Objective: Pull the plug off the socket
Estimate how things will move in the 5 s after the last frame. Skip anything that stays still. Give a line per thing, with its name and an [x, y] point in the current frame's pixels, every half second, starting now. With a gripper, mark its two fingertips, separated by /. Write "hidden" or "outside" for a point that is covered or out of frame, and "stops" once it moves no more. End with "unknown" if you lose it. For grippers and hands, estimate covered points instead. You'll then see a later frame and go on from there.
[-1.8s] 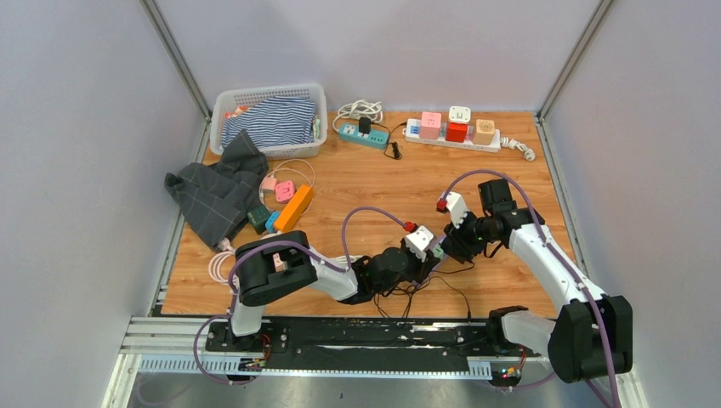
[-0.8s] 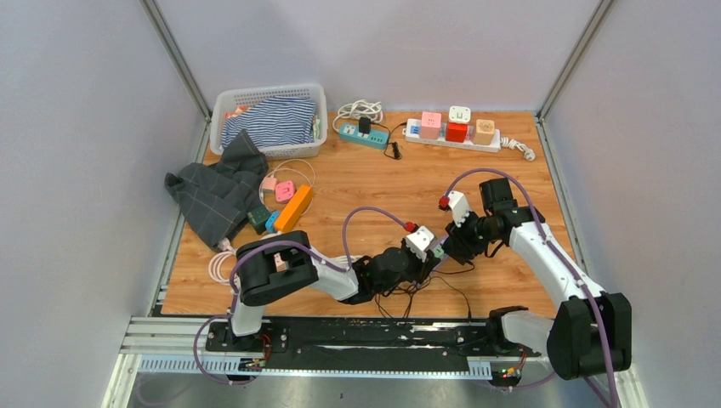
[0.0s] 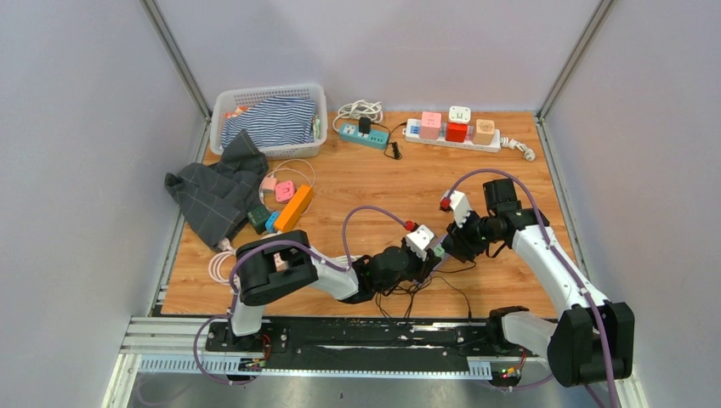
black power adapter: [454, 248] [454, 248] [455, 248] [454, 248] [453, 247] [451, 249] [449, 250] [443, 255] [435, 268] [434, 272] [434, 274]
robot's left gripper: [434, 252]/[440, 257] [434, 252]/[439, 258] [434, 252]/[440, 258] [433, 252]/[439, 257] [433, 252]/[438, 257] [417, 252]/[432, 271] [408, 247]/[422, 272] [393, 235]/[406, 270] [408, 254]/[412, 290] [422, 254]/[425, 286] [429, 266]/[430, 286]
robot's right gripper: [453, 252]/[458, 244] [456, 251]/[461, 245] [456, 251]/[461, 244] [453, 252]/[458, 245] [453, 250]/[457, 243] [452, 252]/[456, 245] [450, 253]/[454, 246] [445, 256]/[448, 247] [439, 272]/[439, 262] stops

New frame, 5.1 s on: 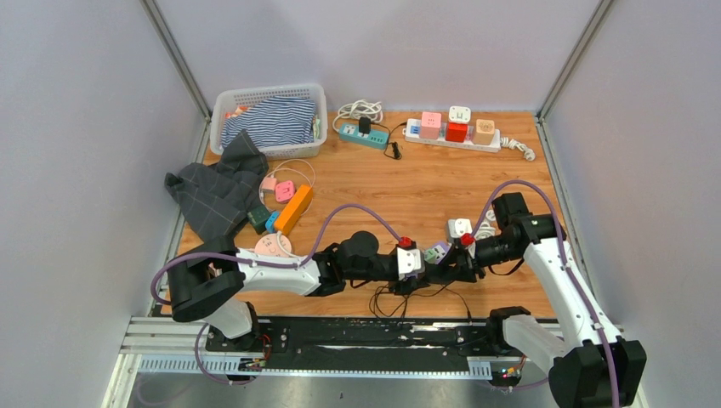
black power adapter: [434, 274] [417, 253] [400, 232] [381, 200] [332, 97] [273, 42] [263, 68] [250, 75] [255, 122] hidden hidden
robot's left gripper: [429, 266]/[430, 286] [428, 272]/[430, 282] [407, 259]/[409, 267] [374, 193]/[379, 200] [319, 94]/[324, 98] [268, 55]/[277, 56] [260, 82]/[271, 82] [246, 84]/[257, 83] [251, 136]/[261, 133] [252, 165]/[261, 162] [244, 179]/[258, 173]
robot's right gripper: [439, 277]/[438, 266] [440, 281]/[437, 260] [446, 273]/[449, 244] [463, 242]/[480, 219] stops

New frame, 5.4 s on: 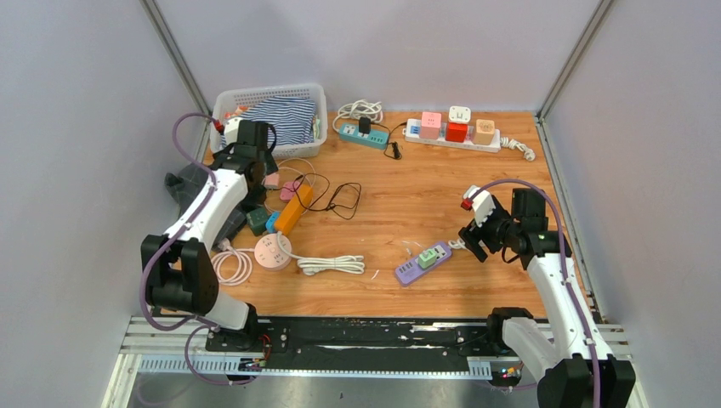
robot's left gripper: [236, 180]/[262, 167] [257, 166]/[287, 152] [295, 162]/[321, 160] [354, 192]/[369, 215] [372, 227]/[388, 254] [387, 246]/[408, 272] [380, 252]/[404, 279] [367, 256]/[390, 282] [374, 258]/[396, 284] [397, 256]/[418, 283] [421, 254]/[435, 269]

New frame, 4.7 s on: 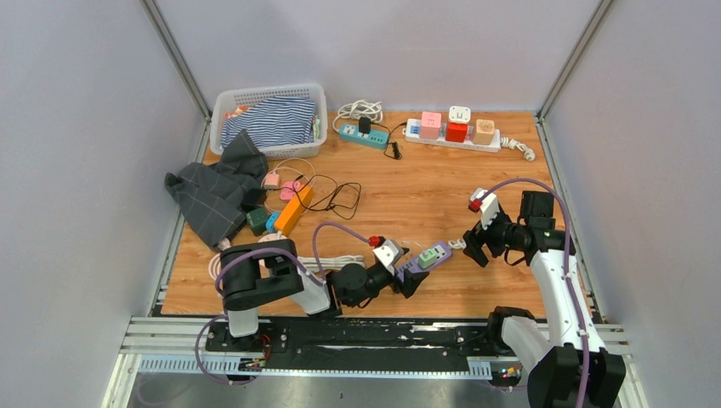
green plug: [427, 258] [429, 258] [431, 260] [431, 270] [428, 278] [428, 278] [423, 273] [407, 258] [346, 215] [299, 185] hidden
purple power strip: [424, 263] [425, 262] [427, 265] [428, 274] [428, 282] [428, 284] [426, 283] [425, 280] stops
robot's left gripper: [411, 250]/[429, 272] [426, 254]/[438, 267] [432, 263]/[436, 269] [433, 276]/[434, 284] [433, 281]/[434, 289] [431, 277]/[433, 285] [426, 271]/[428, 278] [408, 257]/[411, 262] [338, 206]/[344, 206] [277, 192]/[282, 188] [262, 204]/[276, 183]
robot's right gripper: [464, 251]/[481, 229] [463, 251]/[480, 229] [459, 255]/[473, 232] [449, 289]/[442, 259] [452, 294]/[444, 270] [450, 288]/[444, 273] stops

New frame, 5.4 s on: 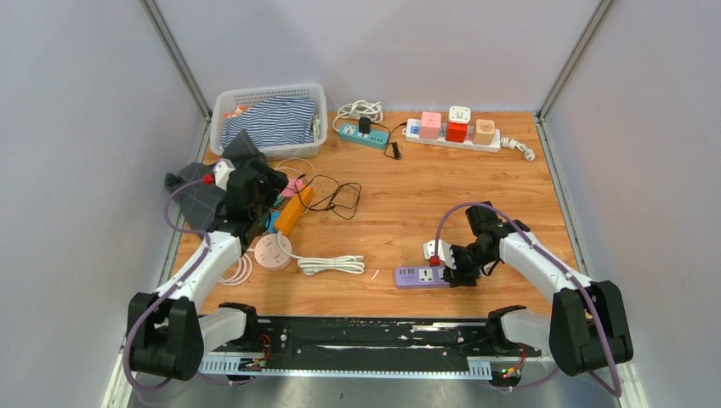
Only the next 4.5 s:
purple power strip: [425, 277] [424, 279] [423, 282] [423, 282] [425, 282] [426, 282] [420, 265] [373, 213] hidden hidden
robot's left gripper: [265, 197]/[282, 174] [342, 208]/[366, 217] [398, 249]/[406, 280] [416, 267]/[418, 301] [420, 276]/[422, 300] [420, 277]/[422, 294] [411, 263]/[416, 277] [360, 212]/[373, 215] [320, 198]/[335, 194] [289, 184]/[303, 175]
robot's right gripper: [449, 284]/[446, 268] [447, 284]/[444, 267] [447, 287]/[442, 270] [447, 292]/[441, 275] [448, 291]/[441, 274] [448, 292]/[441, 268] [452, 273]/[453, 240] [457, 261]/[465, 229] stops

